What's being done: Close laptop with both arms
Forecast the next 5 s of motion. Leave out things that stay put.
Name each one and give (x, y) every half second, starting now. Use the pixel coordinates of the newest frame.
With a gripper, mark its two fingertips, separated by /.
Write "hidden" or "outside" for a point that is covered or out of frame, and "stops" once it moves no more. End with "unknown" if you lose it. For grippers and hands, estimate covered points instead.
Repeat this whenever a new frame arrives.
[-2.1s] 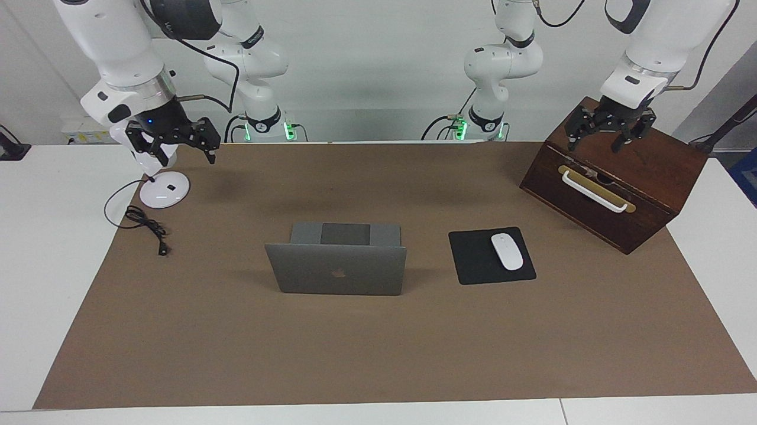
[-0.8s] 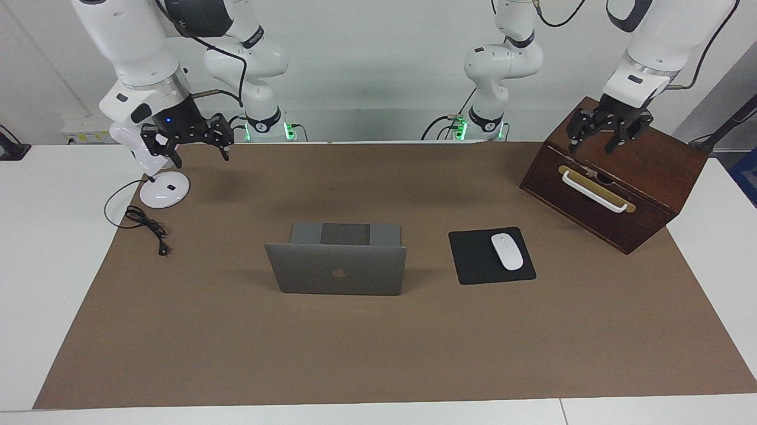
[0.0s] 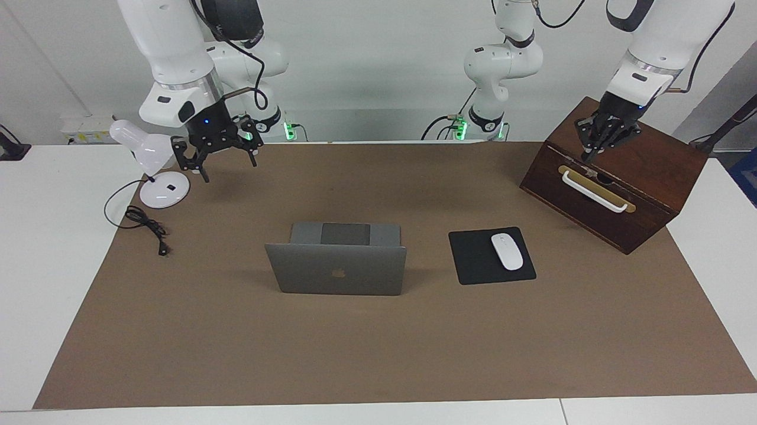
robot's left gripper: (587, 159)/(587, 159) (546, 188)/(547, 188) (494, 190)/(495, 190) (453, 205)/(453, 205) (419, 222)/(419, 222) (395, 226)/(395, 226) (388, 230)/(388, 230) stops
robot's right gripper: (209, 180)/(253, 166) (230, 196)/(272, 180) (249, 223)/(290, 204) (268, 244)/(307, 223) (281, 250)/(318, 230) (307, 255)/(314, 251) (324, 286)/(324, 286) (331, 283)/(332, 283) (333, 280)/(333, 280) (334, 276)/(334, 276) (330, 265)/(330, 264)

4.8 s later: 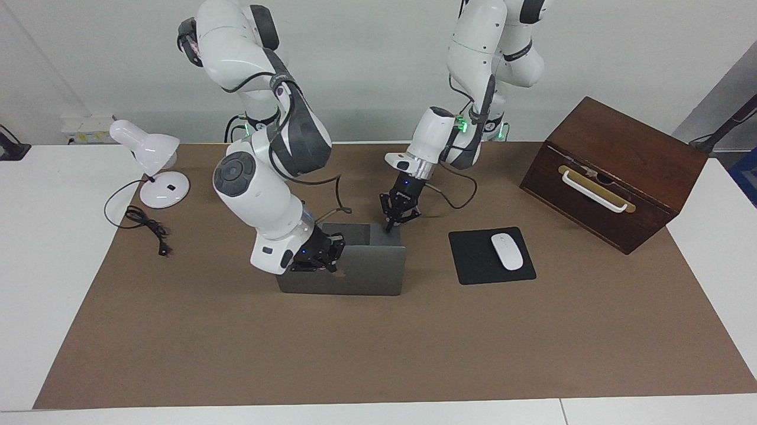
robot's right gripper: (333, 270)/(333, 270) (329, 258)/(330, 258) (328, 251)/(329, 250) (328, 249)/(328, 249) (327, 245)/(327, 245) stops

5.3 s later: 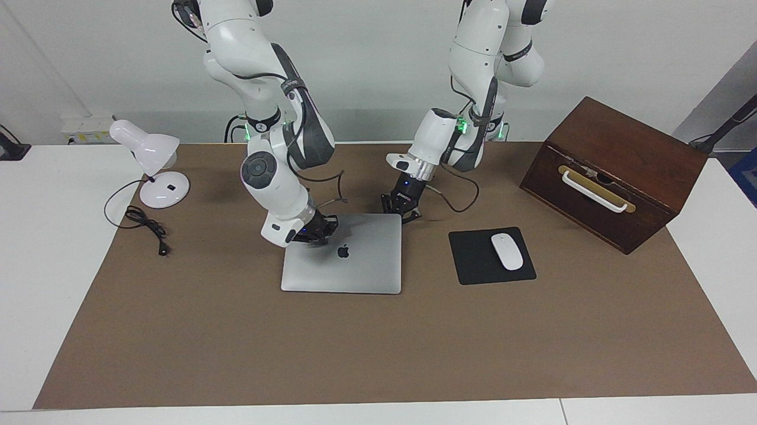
robot's left gripper: (389, 234)/(389, 234) (389, 234)/(389, 234) (389, 234)/(389, 234) (389, 234)/(389, 234) (396, 237)/(396, 238) (396, 237)/(397, 237) (404, 230)/(405, 230) (414, 212)/(415, 212) (435, 193)/(435, 193) (479, 176)/(479, 176) (500, 164)/(530, 172)
robot's right gripper: (325, 242)/(325, 242) (324, 242)/(325, 242) (324, 242)/(325, 242) (327, 241)/(327, 240) (327, 240)/(328, 240) (328, 240)/(328, 240) (330, 230)/(330, 230) (327, 212)/(347, 206) (285, 196)/(324, 189) (251, 180)/(291, 175) (236, 162)/(277, 158)

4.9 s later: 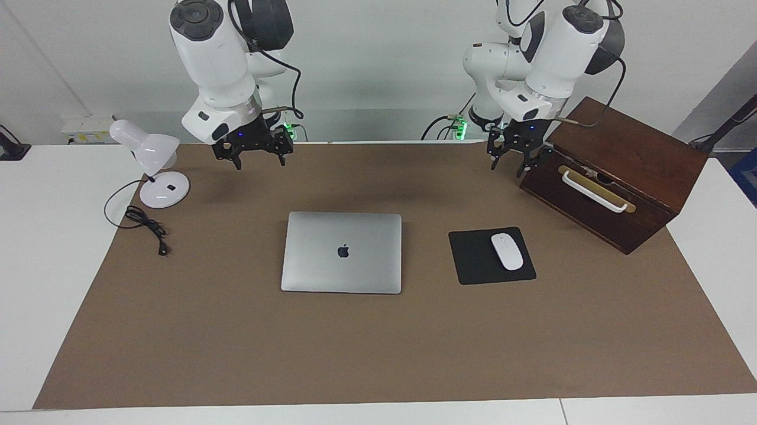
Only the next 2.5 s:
robot's left gripper: (495, 168)/(516, 175) (516, 154)/(553, 163) (564, 151)/(602, 155) (591, 135)/(632, 137) (593, 146)/(632, 147) (594, 147)/(633, 147)
robot's right gripper: (242, 168)/(282, 164) (218, 174)/(259, 170) (206, 184)/(248, 181) (195, 178)/(239, 175) stops

